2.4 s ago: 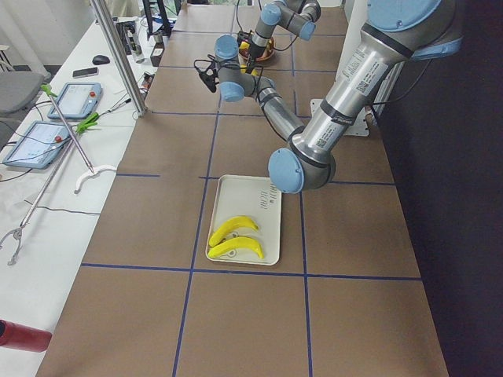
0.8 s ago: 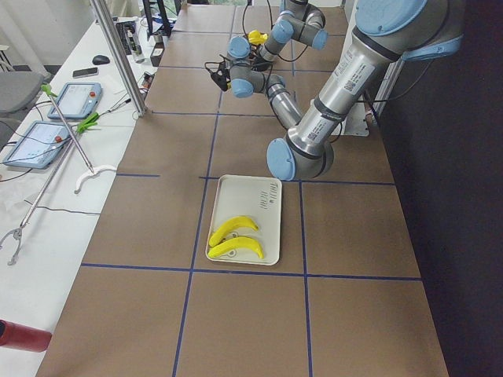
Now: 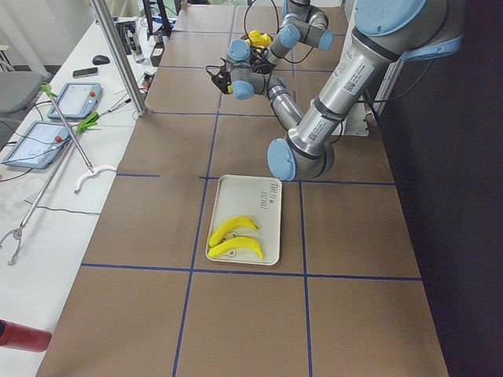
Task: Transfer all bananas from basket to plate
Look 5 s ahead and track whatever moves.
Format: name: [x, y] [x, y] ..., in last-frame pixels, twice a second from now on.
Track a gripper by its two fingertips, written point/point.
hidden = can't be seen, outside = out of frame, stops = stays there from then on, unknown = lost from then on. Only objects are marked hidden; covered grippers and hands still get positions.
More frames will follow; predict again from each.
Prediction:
yellow banana: [244, 87] [244, 87] [244, 87] [244, 87] [244, 97] [243, 108] [243, 127] [244, 161] [246, 195] [242, 209] [239, 215]
robot's left gripper: [238, 94]/[226, 82] [237, 95]/[228, 85] [235, 93]/[230, 87] [235, 92]/[230, 87] [235, 93]/[230, 89] [234, 105]/[229, 100] [230, 131]/[225, 126] [234, 174]/[231, 167] [232, 202]/[229, 195] [227, 216]/[225, 209] [225, 220]/[219, 204]
robot's right gripper: [249, 87]/[248, 80] [249, 87]/[248, 81] [249, 87]/[248, 81] [249, 87]/[249, 80] [253, 88]/[251, 74] [254, 74]/[251, 61] [250, 56]/[246, 44] [248, 45]/[242, 33] [248, 40]/[241, 28] stops

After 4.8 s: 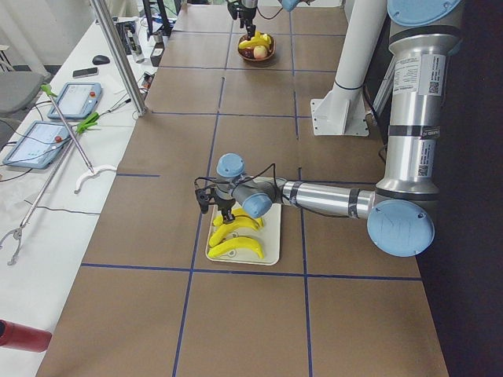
yellow banana: [254, 43] [254, 43] [254, 43] [254, 43] [254, 43] [254, 43] [253, 42] [249, 41] [242, 40] [234, 39] [234, 56]
robot's left gripper: [224, 221]/[221, 211] [227, 206]/[220, 185] [230, 185]/[222, 164] [231, 183]/[223, 162] [232, 182]/[224, 162] [233, 183]/[225, 162] [233, 182]/[225, 162] [236, 180]/[228, 161] [233, 163]/[228, 142] [235, 126]/[231, 105] [236, 100]/[234, 80]
robot's right gripper: [248, 40]/[242, 28] [253, 36]/[247, 24] [260, 35]/[254, 25] [260, 41]/[256, 32] [260, 44]/[256, 36] [260, 45]/[257, 39] [259, 44]/[257, 40] [257, 37]/[256, 34] [247, 28]/[246, 26] [239, 40]/[238, 38] [236, 60]/[235, 58]

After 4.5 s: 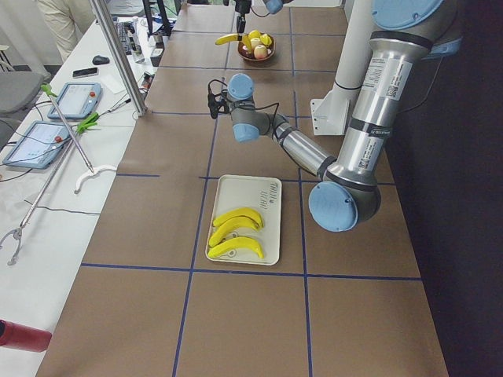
yellow banana: [234, 38] [234, 56] [234, 73] [241, 78] [247, 82] [247, 82] [247, 82] [248, 86] [248, 92] [248, 98] [246, 124]
robot's left gripper: [235, 125]/[231, 104] [236, 100]/[234, 79] [239, 89]/[236, 69] [240, 90]/[236, 71] [241, 91]/[237, 72] [242, 91]/[237, 73] [241, 86]/[239, 78] [241, 86]/[239, 79] [241, 88]/[239, 81] [240, 100]/[238, 93] [238, 124]/[234, 118]
robot's right gripper: [239, 40]/[238, 39] [236, 60]/[235, 59] [241, 76]/[240, 74] [250, 82]/[249, 81] [254, 85]/[253, 84] [256, 84]/[255, 83] [256, 83]/[255, 83] [258, 81]/[256, 81] [261, 75]/[258, 76] [258, 61]/[256, 61] [251, 56]/[249, 53]

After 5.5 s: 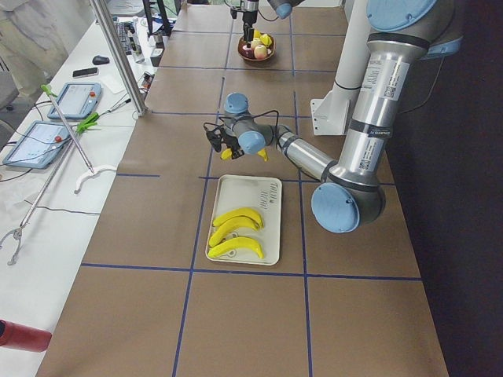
yellow banana: [245, 151] [243, 168] [241, 185] [239, 200] [237, 203] [237, 203] [237, 203] [237, 203] hidden hidden hidden
robot's left gripper: [234, 156]/[230, 151] [233, 185]/[228, 180] [229, 204]/[223, 199] [227, 212]/[221, 207] [221, 213]/[209, 197] [208, 223]/[203, 201] [207, 248]/[214, 222] [214, 261]/[222, 234] [223, 269]/[230, 241] [225, 272]/[231, 244] [226, 272]/[232, 244]
robot's right gripper: [248, 47]/[245, 41] [246, 33]/[240, 26] [245, 31]/[240, 24] [245, 31]/[240, 24] [245, 30]/[240, 23] [243, 23]/[239, 15] [245, 9]/[240, 2] [252, 1]/outside [256, 0]/outside stops

